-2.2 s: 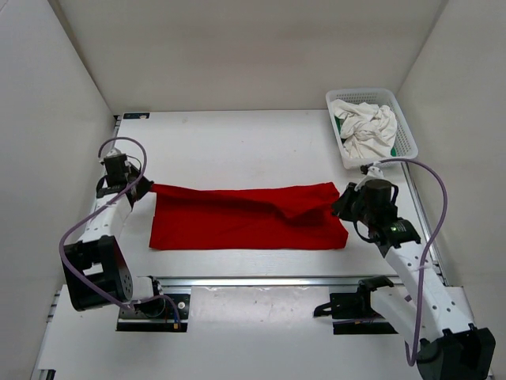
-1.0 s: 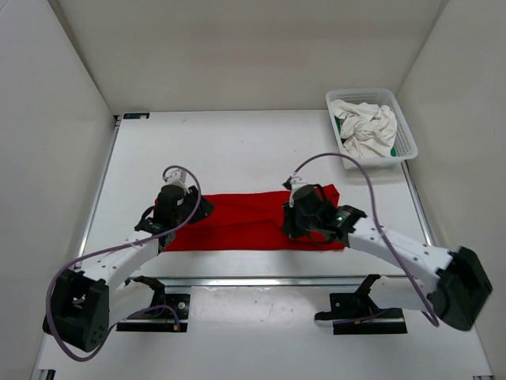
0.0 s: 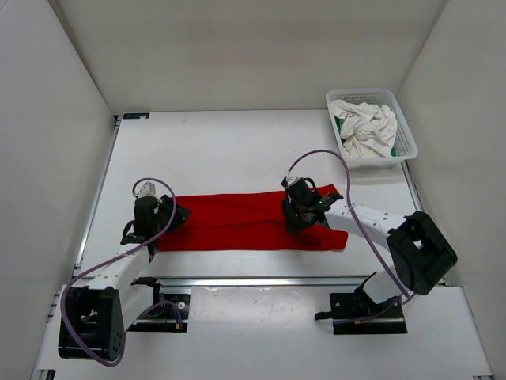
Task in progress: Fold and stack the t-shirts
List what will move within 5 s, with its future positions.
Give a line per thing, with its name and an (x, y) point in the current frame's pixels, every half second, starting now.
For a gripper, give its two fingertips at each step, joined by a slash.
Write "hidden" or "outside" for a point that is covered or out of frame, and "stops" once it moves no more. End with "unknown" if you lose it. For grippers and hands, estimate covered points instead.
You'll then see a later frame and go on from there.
robot's left gripper: (183, 215)/(189, 211) (180, 212)/(185, 207) (180, 211)/(186, 206) (167, 208)/(173, 203) (153, 219)/(156, 214) (151, 233)/(157, 225) (161, 225)/(161, 225) (154, 205)/(154, 205) (149, 225)/(154, 218) (189, 205)/(192, 203) (180, 198)/(182, 195)
robot's right gripper: (288, 228)/(295, 226) (289, 233)/(291, 232) (285, 229)/(287, 228) (271, 241)/(277, 239) (288, 233)/(290, 232) (287, 234)/(289, 234) (286, 234)/(288, 234) (288, 238)/(290, 238) (293, 235)/(295, 235) (318, 201)/(322, 203) (327, 194)/(331, 197)

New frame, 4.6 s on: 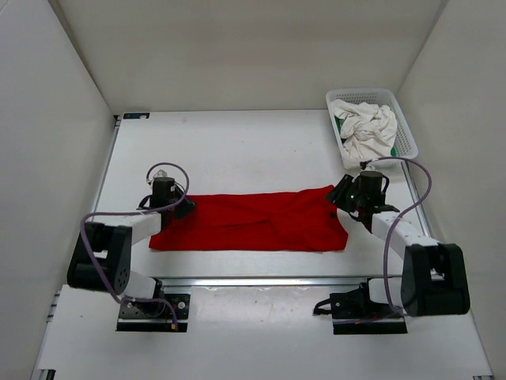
red t-shirt: (250, 222) (250, 222) (250, 220) (245, 214) (237, 207) (229, 187) (229, 187) (234, 188) (256, 192) (275, 195) (275, 195)
robot's left gripper: (191, 206)/(194, 204) (179, 200)/(181, 198) (171, 200)/(173, 197) (195, 187)/(197, 185) (215, 205)/(220, 203) (216, 209)/(218, 208) (204, 199)/(207, 198) (205, 202)/(208, 201) (217, 211)/(219, 210) (221, 246)/(231, 246) (238, 259)/(250, 260)
robot's right gripper: (326, 196)/(332, 199) (328, 193)/(330, 195) (331, 188)/(334, 190) (317, 185)/(320, 186) (291, 191)/(293, 192) (265, 135)/(267, 136) (242, 191)/(251, 189) (226, 216)/(233, 217) (268, 211)/(270, 212) (298, 224)/(306, 226) (304, 254)/(311, 256)

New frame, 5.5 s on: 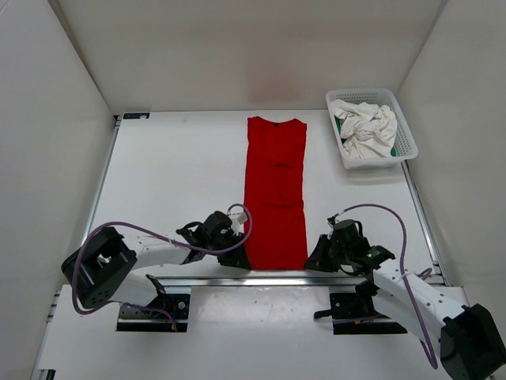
red t-shirt: (275, 196) (275, 187) (276, 179) (276, 175) (276, 173) (275, 174) (270, 185) (269, 187) (269, 188) (267, 193) (261, 205)
robot's left gripper: (249, 267)/(250, 267) (237, 274)/(237, 274) (249, 200)/(249, 200) (250, 177)/(250, 177) (240, 172)/(246, 169) (256, 206)/(258, 205) (251, 224)/(253, 224) (229, 223)/(238, 220) (235, 234)/(242, 232) (240, 234)/(240, 234) (227, 263)/(227, 263)
robot's right gripper: (304, 266)/(306, 266) (300, 273)/(302, 273) (308, 207)/(310, 208) (304, 181)/(305, 182) (303, 172)/(309, 175) (278, 182)/(280, 182) (281, 177)/(282, 177) (297, 188)/(302, 189) (297, 232)/(306, 234) (299, 235)/(301, 235) (294, 259)/(296, 259)

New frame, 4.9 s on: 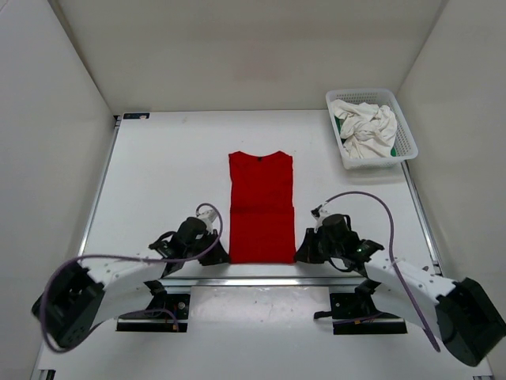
red t-shirt: (262, 208) (259, 194) (256, 181) (253, 176) (252, 177) (247, 182) (250, 181) (238, 169) (176, 146) (151, 143) (136, 142)
robot's left gripper: (230, 258)/(230, 258) (228, 200)/(228, 200) (222, 166)/(222, 166) (214, 153)/(216, 151) (240, 182)/(240, 182) (229, 203)/(235, 200) (209, 196)/(221, 188) (240, 169)/(240, 169) (137, 156)/(137, 156) (133, 160)/(135, 149) (146, 165)/(153, 148)
robot's right gripper: (294, 256)/(296, 256) (295, 200)/(296, 201) (283, 156)/(285, 156) (279, 145)/(286, 147) (273, 185)/(275, 185) (277, 197)/(279, 197) (279, 198)/(283, 198) (284, 206)/(287, 206) (281, 210)/(284, 211) (280, 210)/(283, 211) (285, 193)/(287, 193)

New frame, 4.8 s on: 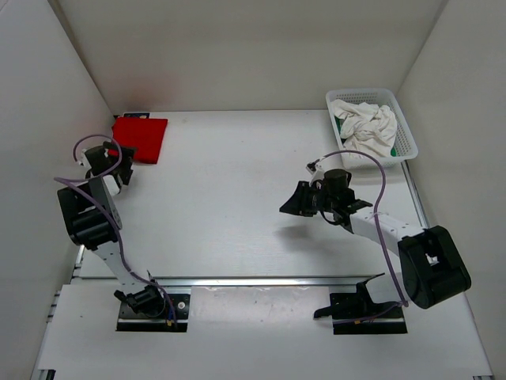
white t-shirt: (367, 127) (367, 127) (367, 128) (365, 125) (336, 130) (277, 183) (268, 237) stops
robot's left gripper: (132, 168)/(136, 149) (228, 171)/(232, 169) (250, 229)/(259, 230) (248, 231)/(257, 232) (243, 203)/(252, 203) (208, 193)/(216, 189) (218, 225)/(229, 225) (213, 242)/(223, 242) (220, 235)/(220, 235) stops
robot's right gripper: (280, 208)/(284, 209) (327, 141)/(329, 142) (368, 128)/(382, 136) (371, 133)/(374, 135) (353, 72)/(357, 72) (313, 107)/(316, 106) (308, 167)/(317, 171) (277, 214)/(287, 212) (248, 225)/(261, 218) (236, 219)/(248, 214) (243, 219)/(246, 218)

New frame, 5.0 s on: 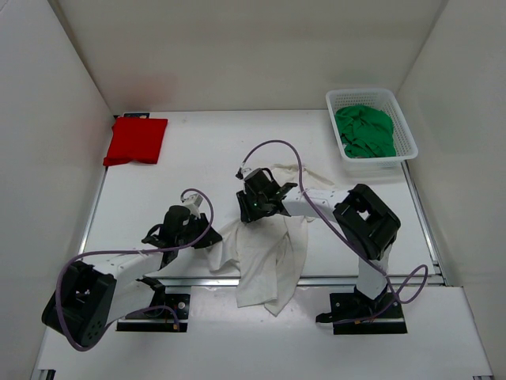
white t-shirt: (268, 234) (267, 234) (244, 169) (236, 167) (240, 189) stops
robot's left gripper: (221, 237)/(221, 237) (220, 231)/(221, 231) (190, 141)/(191, 141) (175, 155)/(175, 155) (181, 203)/(198, 193) (164, 219)/(169, 214) (158, 221)/(164, 214) (163, 215)/(163, 215) (179, 203)/(179, 203) (193, 215)/(193, 215) (197, 216)/(197, 216)
robot's right gripper: (242, 220)/(247, 217) (249, 206)/(251, 205) (268, 74)/(270, 74) (322, 172)/(324, 172) (313, 169)/(317, 171) (297, 185)/(303, 186) (282, 219)/(288, 218) (285, 219)/(292, 218) (292, 251)/(306, 249) (285, 252)/(297, 251) (288, 251)/(296, 250)

